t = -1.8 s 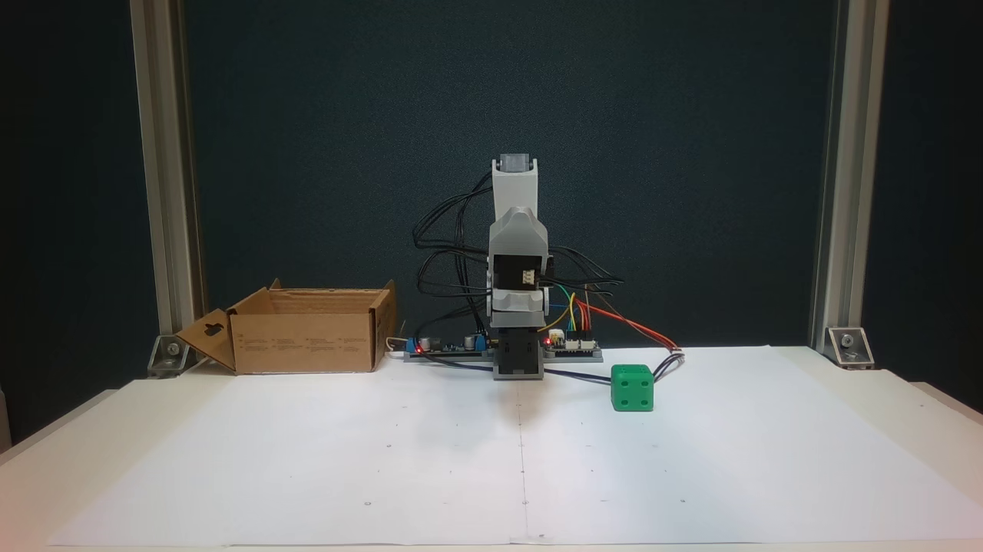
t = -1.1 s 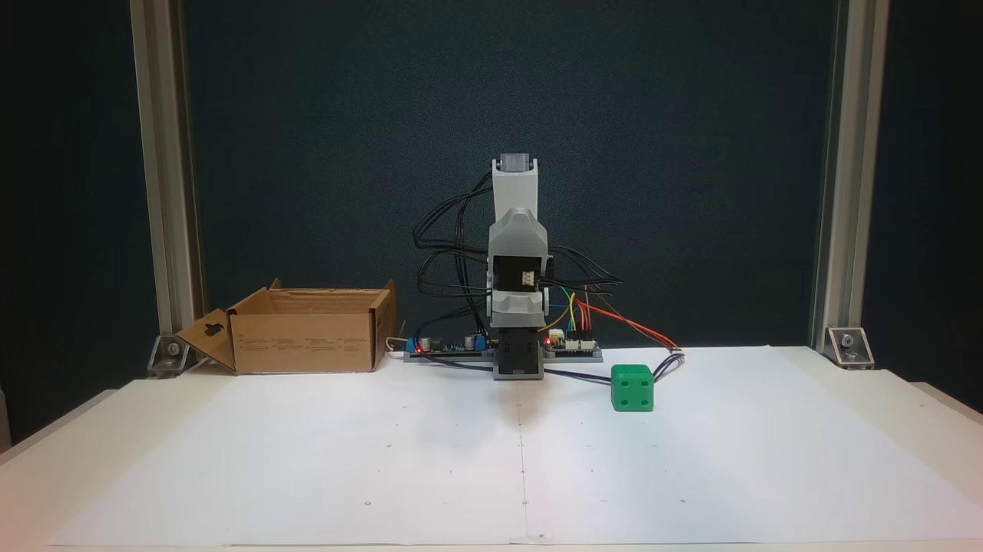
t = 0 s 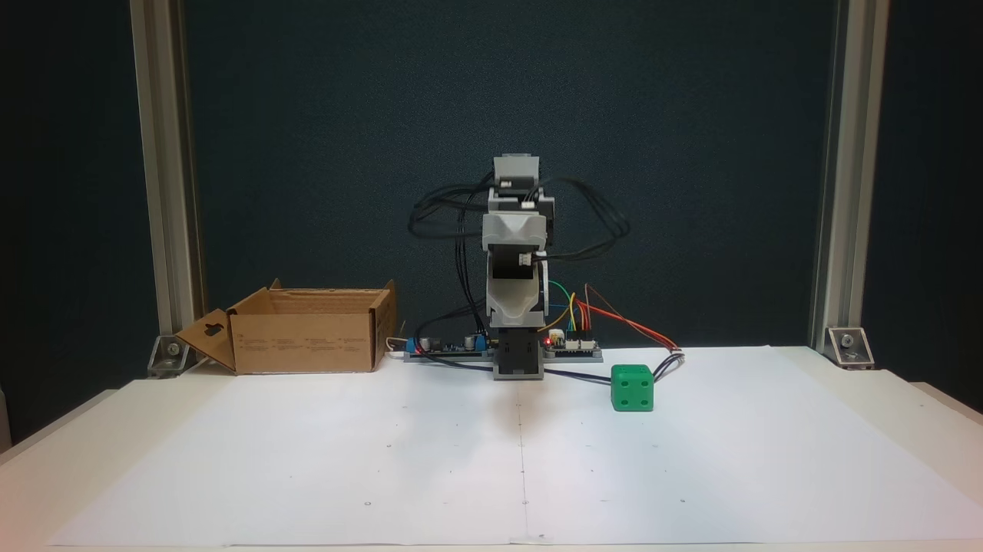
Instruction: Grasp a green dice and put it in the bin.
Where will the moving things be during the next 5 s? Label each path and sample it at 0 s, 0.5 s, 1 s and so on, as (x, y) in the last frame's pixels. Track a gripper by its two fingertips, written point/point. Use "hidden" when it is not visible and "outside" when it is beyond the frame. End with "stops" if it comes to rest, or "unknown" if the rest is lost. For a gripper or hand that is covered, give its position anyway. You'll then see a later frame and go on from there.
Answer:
robot gripper: (513, 228)/(513, 314) (560, 251)/(544, 299) (607, 273)/(574, 284) (638, 284)/(598, 283) (631, 291)/(609, 286) (633, 309)/(619, 299) (634, 317)/(622, 307) (645, 345)/(633, 334) (630, 356)/(620, 345) stops

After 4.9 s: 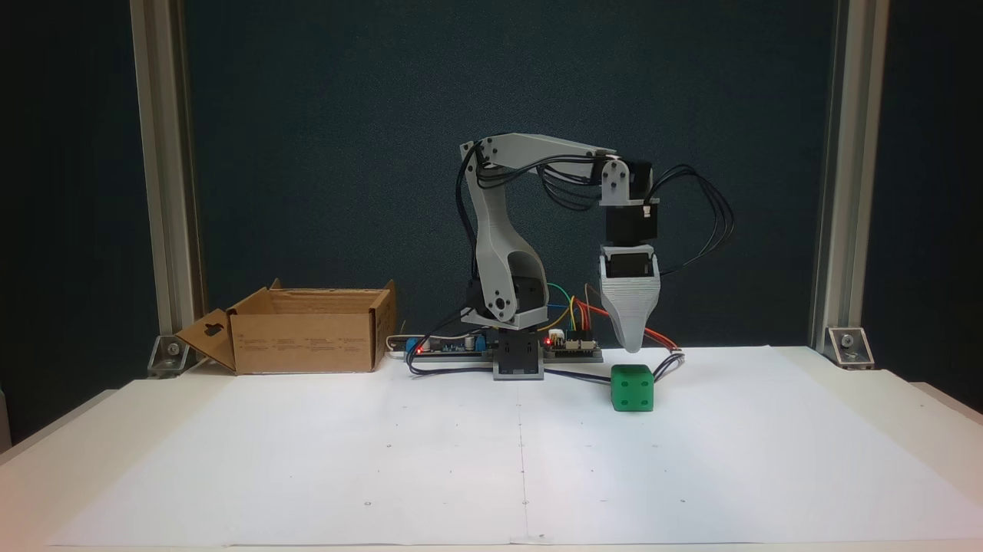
green dice: (631, 388) (631, 388) (631, 388) (631, 388) (631, 388) (631, 388) (631, 388) (630, 366) (612, 322) (568, 290) (511, 265)
robot gripper: (633, 351)/(624, 342) (633, 361)/(624, 350) (633, 370)/(624, 359) (633, 378)/(626, 367) (636, 390)/(628, 377) (636, 402)/(630, 388) (630, 410)/(630, 395) (625, 389)/(632, 377) (604, 343)/(619, 332) (550, 311)/(583, 297) (485, 284)/(532, 269)

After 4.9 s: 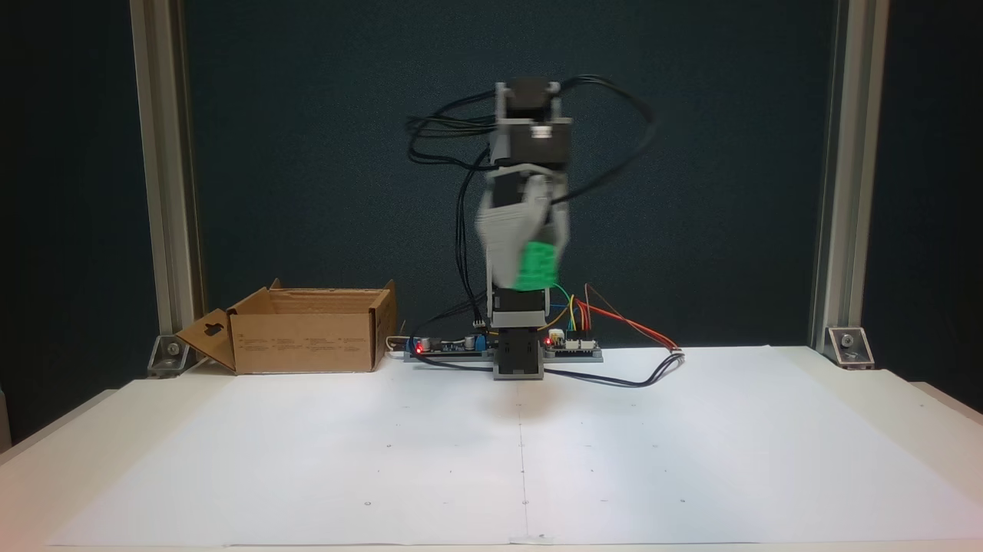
green dice: (533, 265) (421, 264) (309, 262) (315, 313) hidden hidden hidden hidden hidden hidden hidden
robot gripper: (507, 285)/(555, 268) (396, 277)/(442, 273) (284, 268)/(330, 278) (279, 288)/(328, 296) (235, 166)/(284, 215) (296, 135)/(355, 212) (547, 236)/(545, 299) (524, 337)/(525, 389) (523, 273)/(524, 304) (521, 219)/(521, 233) (515, 207)/(515, 221)

